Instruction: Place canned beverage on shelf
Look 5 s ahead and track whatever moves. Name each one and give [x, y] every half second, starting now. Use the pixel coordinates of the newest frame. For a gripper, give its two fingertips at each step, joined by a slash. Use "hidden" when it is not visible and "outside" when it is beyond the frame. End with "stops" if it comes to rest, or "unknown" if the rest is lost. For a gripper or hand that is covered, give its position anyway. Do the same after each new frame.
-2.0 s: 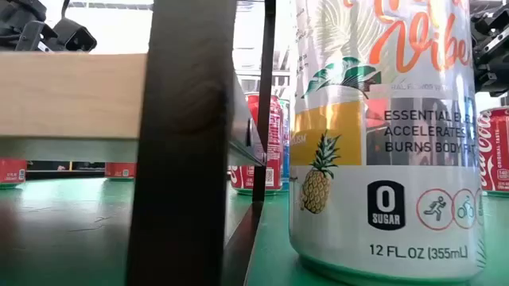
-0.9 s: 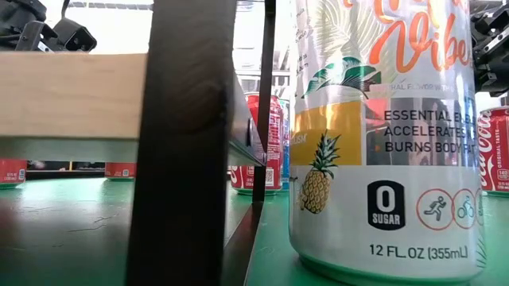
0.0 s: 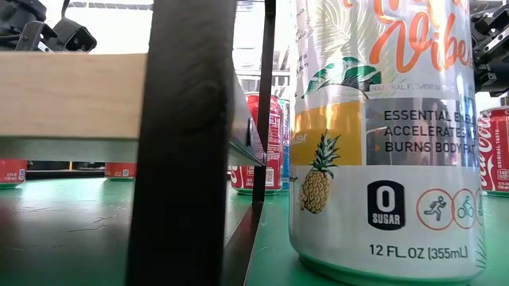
left gripper: [20, 99]/[0, 99] [20, 97]/[0, 97] [26, 94]/[0, 94] [32, 91]/[0, 91] outside outside [72, 40]/[0, 0] [47, 45]/[0, 17] [13, 79]/[0, 63] [21, 118]/[0, 112] [23, 123]/[0, 123]

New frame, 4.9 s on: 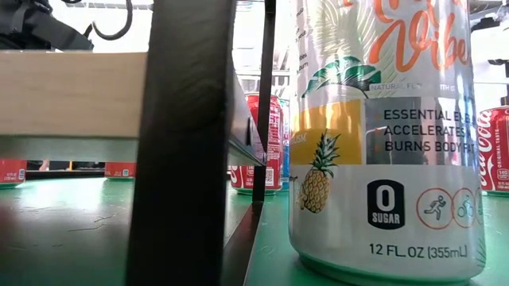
red Coca-Cola can: [6, 145] hidden [6, 33] hidden hidden hidden hidden hidden hidden hidden hidden
left gripper: [24, 131]/[0, 131] [20, 91]/[0, 91] [29, 20]/[0, 20] outside outside outside outside outside outside outside outside

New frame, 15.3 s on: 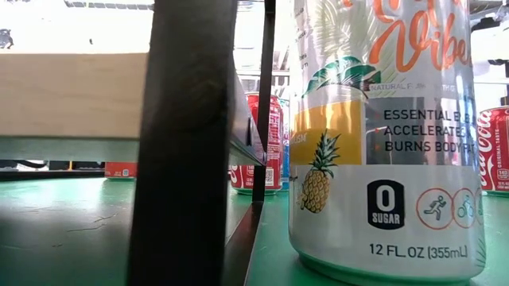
red Coca-Cola can: [257, 142] [257, 142] [257, 142] [257, 142] [257, 142] [257, 142] [257, 142] [257, 143] [258, 143] [253, 126] [216, 62]
left gripper: outside outside outside outside outside outside [266, 91]/[223, 103] [274, 119]/[230, 126] [274, 132]/[237, 137] [268, 116]/[233, 120] [234, 53]/[194, 60]

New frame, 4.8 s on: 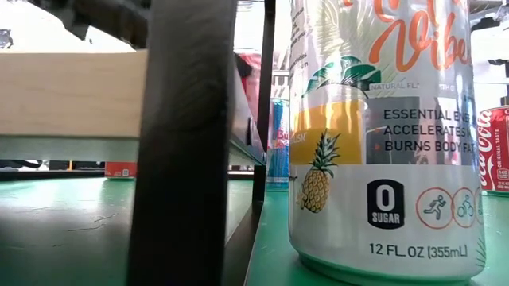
red Coca-Cola can: [245, 102] [173, 2] [40, 0] [44, 3] [46, 5] [45, 7] stops
left gripper: [261, 89]/[225, 95] [195, 0]/[146, 6] [103, 0]/[0, 0] [106, 6]/[0, 6] [107, 10]/[0, 10] [106, 15]/[0, 15] [105, 19]/[0, 19] [115, 27]/[0, 27] [109, 36]/[0, 34] stops

